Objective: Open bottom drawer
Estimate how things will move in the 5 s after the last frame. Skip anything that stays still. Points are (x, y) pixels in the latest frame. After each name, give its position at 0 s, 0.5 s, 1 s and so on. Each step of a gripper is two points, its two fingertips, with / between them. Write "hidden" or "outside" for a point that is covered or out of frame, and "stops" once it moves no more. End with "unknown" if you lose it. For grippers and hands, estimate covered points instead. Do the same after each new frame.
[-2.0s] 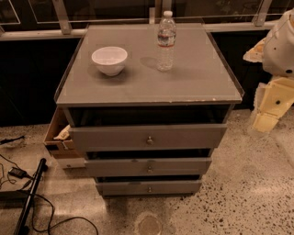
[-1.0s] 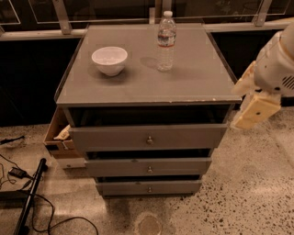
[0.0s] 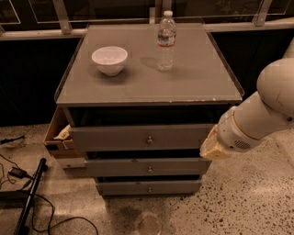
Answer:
robot gripper with yellow fingers: (201, 148)/(201, 156) (200, 151)/(200, 159) (195, 171)/(195, 177) (189, 191)/(190, 197) (188, 198)/(188, 206) (187, 205)/(186, 215) (185, 212)/(185, 221) (184, 216)/(184, 224) (182, 218)/(184, 224) (184, 213)/(185, 228) (186, 207)/(185, 232)

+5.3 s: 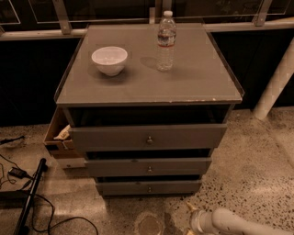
robot gripper with yellow fingers: (187, 203)/(185, 233) (182, 201)/(181, 233) (177, 197)/(177, 233) (173, 193)/(173, 233) (172, 189)/(172, 231) (170, 184)/(170, 225) (169, 178)/(167, 216) (168, 176)/(165, 210) (168, 175)/(164, 207) (167, 175)/(164, 204) (167, 175)/(164, 204)

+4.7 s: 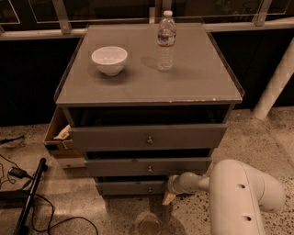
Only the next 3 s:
gray drawer with round knob: (149, 186) (149, 186) (149, 186) (149, 187) (149, 187) (149, 190) (149, 194)
robot gripper with yellow fingers: (167, 175)/(164, 204) (168, 176)/(164, 205) (170, 179)/(166, 207) (170, 180)/(167, 208) (171, 181)/(168, 210) (173, 185)/(171, 216) (174, 192)/(175, 224)

